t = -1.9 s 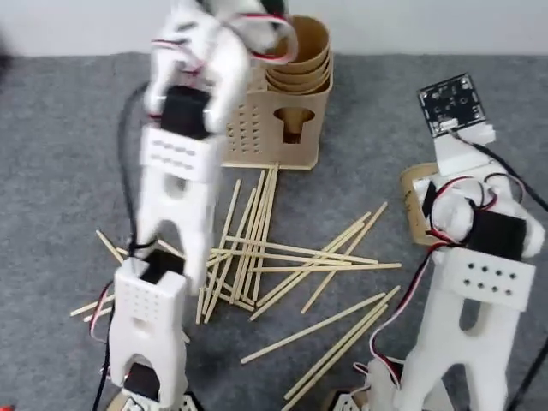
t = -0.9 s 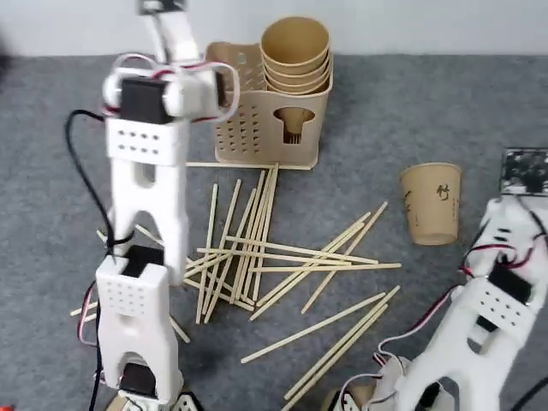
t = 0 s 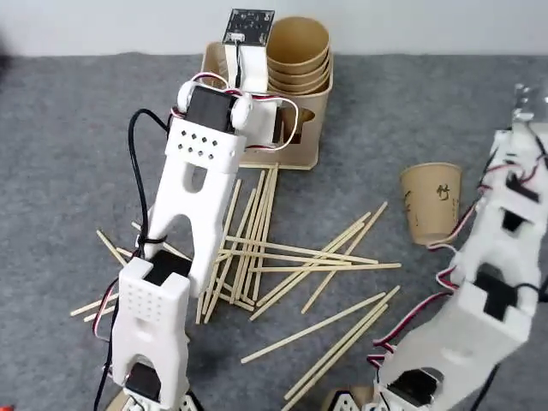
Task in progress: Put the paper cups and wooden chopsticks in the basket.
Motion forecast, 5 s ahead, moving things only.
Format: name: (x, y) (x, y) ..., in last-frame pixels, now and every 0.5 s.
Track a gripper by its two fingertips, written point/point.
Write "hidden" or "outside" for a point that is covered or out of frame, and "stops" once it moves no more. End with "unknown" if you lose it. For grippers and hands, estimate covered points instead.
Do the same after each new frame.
brown paper cup: (432, 203) (432, 203) (432, 209) (433, 214) (437, 215) (415, 207) (375, 192) (348, 181) (341, 176) (337, 173) (337, 173)
left gripper: (233, 124)/(250, 127) (223, 126)/(240, 128) (211, 131)/(228, 132) (204, 134)/(221, 135) (204, 134)/(221, 135) (204, 134)/(221, 135) (204, 134)/(221, 135) (204, 134)/(221, 135) (204, 134)/(221, 135) (197, 133)/(214, 134) (181, 132)/(197, 132)
right gripper: (492, 193)/(524, 199) (447, 186)/(483, 184) (412, 189)/(451, 182) (412, 193)/(451, 181) (460, 195)/(497, 179) (451, 198)/(486, 179) (404, 201)/(436, 179) (373, 207)/(403, 183) (367, 216)/(397, 191) (374, 213)/(404, 187) (398, 194)/(428, 166)

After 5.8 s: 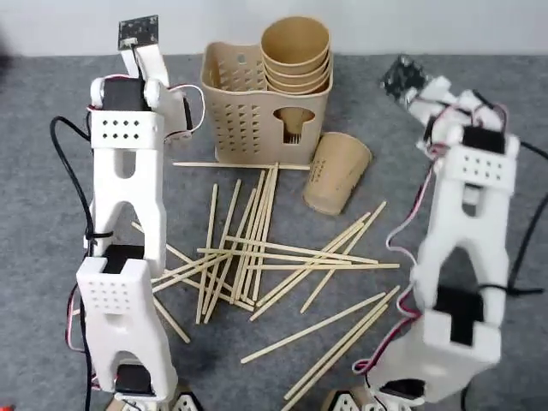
left gripper: (154, 130)/(170, 128) (154, 130)/(170, 128) (154, 130)/(170, 128) (158, 130)/(173, 128) (167, 131)/(182, 128) (167, 131)/(182, 128) (167, 131)/(182, 128) (168, 132)/(184, 129) (170, 133)/(186, 131) (170, 134)/(186, 131) (171, 149)/(185, 146)
right gripper: (437, 163)/(467, 133) (382, 156)/(411, 128) (368, 156)/(397, 130) (363, 159)/(392, 134) (361, 161)/(390, 135) (360, 154)/(389, 130) (379, 155)/(409, 132) (405, 146)/(436, 124) (401, 139)/(434, 124) (379, 150)/(414, 138) (370, 161)/(406, 151)

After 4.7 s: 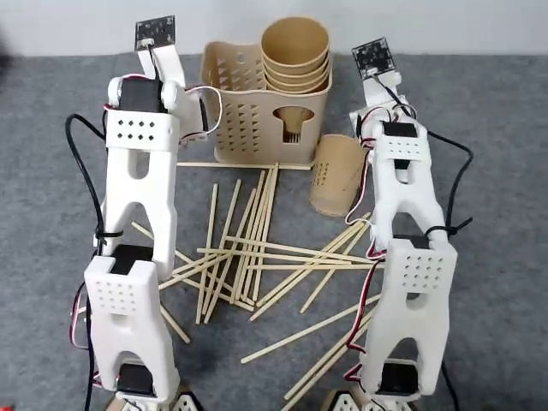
brown paper cup: (339, 175) (336, 185) (336, 185) (336, 185) (333, 197) (334, 205) (336, 211) (337, 216) (333, 216) (314, 218) (308, 218)
left gripper: (170, 134)/(186, 132) (172, 158)/(185, 156) stops
right gripper: (370, 154)/(406, 144) (370, 166)/(406, 156) (367, 158)/(403, 150) (364, 163)/(400, 160) (364, 177)/(399, 176) (364, 191)/(398, 189) (364, 206)/(398, 201) (363, 217)/(397, 209) (358, 213)/(390, 203) (336, 210)/(363, 201) (332, 209)/(344, 204)

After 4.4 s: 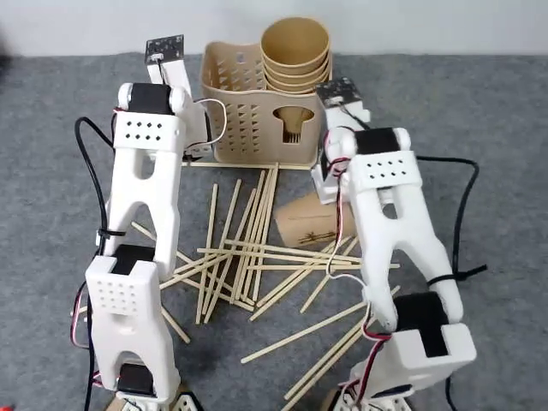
brown paper cup: (315, 218) (309, 218) (311, 204) (344, 140) (328, 92) (321, 27) (319, 17) (308, 34) (302, 34) (295, 48) (295, 47)
left gripper: (175, 158)/(188, 156) (175, 158)/(188, 156) (175, 158)/(188, 156) (175, 158)/(188, 156) (169, 161)/(181, 158) (158, 170)/(170, 168) (144, 152)/(158, 148) (144, 152)/(158, 148) (143, 166)/(156, 163) (129, 159)/(143, 154) (84, 126)/(99, 119)
right gripper: (337, 211)/(366, 200) (333, 209)/(348, 203) (325, 199)/(336, 194) (336, 156)/(345, 151) (313, 122)/(323, 118) (303, 55)/(313, 51) (303, 39)/(313, 35) (295, 51)/(305, 46) (288, 48)/(298, 36) (310, 49)/(326, 12) (420, 18)/(438, 0)

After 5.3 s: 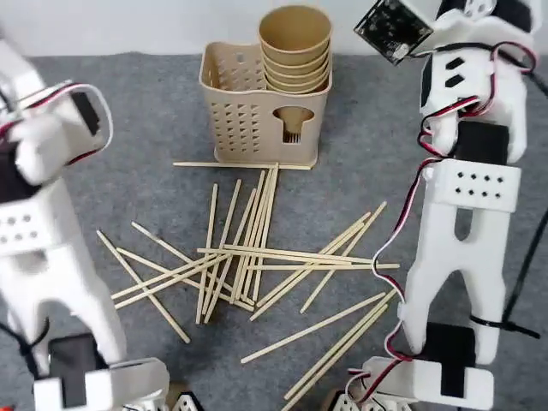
wooden chopstick: (274, 256) (274, 256) (274, 256) (274, 256) (274, 256) (274, 256) (274, 256) (273, 256) (273, 257) (272, 276) (278, 267)
wooden chopstick: (301, 253) (301, 253) (301, 253) (301, 253) (301, 253) (301, 253) (301, 254) (300, 254) (300, 255) (293, 274) (289, 266)
wooden chopstick: (325, 268) (325, 268) (325, 268) (325, 268) (325, 268) (325, 268) (325, 268) (325, 268) (325, 268) (301, 276) (303, 268)
wooden chopstick: (144, 284) (144, 284) (144, 284) (144, 284) (144, 284) (144, 284) (144, 284) (144, 284) (144, 284) (146, 298) (146, 298)
wooden chopstick: (158, 288) (158, 288) (158, 288) (158, 288) (158, 288) (158, 288) (158, 288) (158, 288) (158, 288) (161, 306) (161, 306)
left gripper: (53, 130)/(68, 122) (53, 171)/(68, 164) (60, 217)/(73, 213) (64, 264)/(73, 258) (65, 275)/(73, 268) stops
right gripper: (445, 21)/(467, 0) (406, 98)/(431, 74) (353, 153)/(380, 128) (323, 249)/(340, 218) (298, 268)/(308, 234) (278, 271)/(282, 238) (274, 276)/(277, 244) (273, 275)/(276, 244) (273, 277)/(276, 248) (275, 280)/(277, 271) (283, 271)/(284, 262)

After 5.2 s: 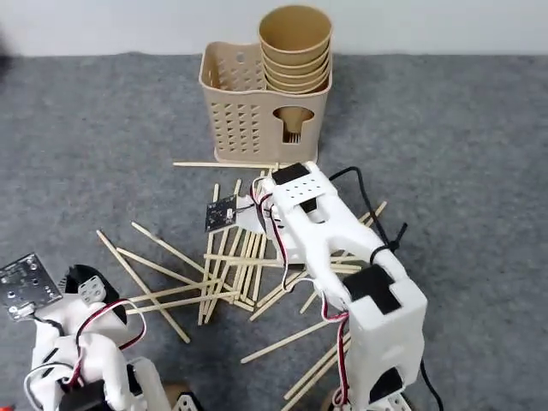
wooden chopstick: (281, 264) (276, 244) (270, 223) (224, 190) (178, 157) (167, 84) (201, 58) (219, 40) (227, 35) (224, 46) (223, 56)
wooden chopstick: (287, 263) (284, 242) (281, 224) (234, 193) (187, 163) (175, 91) (205, 63) (222, 45) (229, 40) (226, 51) (224, 60)
wooden chopstick: (303, 265) (301, 245) (298, 228) (296, 255) (295, 282) stops
right gripper: (286, 267)/(287, 259) (287, 248)/(288, 240) (283, 229)/(284, 221) (232, 198)/(235, 190) (181, 166)/(187, 158) (170, 94)/(176, 87) (156, 17)/(165, 10) (191, 3)/(202, 1) (213, 4)/(225, 2) (212, 18)/(224, 15) (212, 31)/(223, 27)

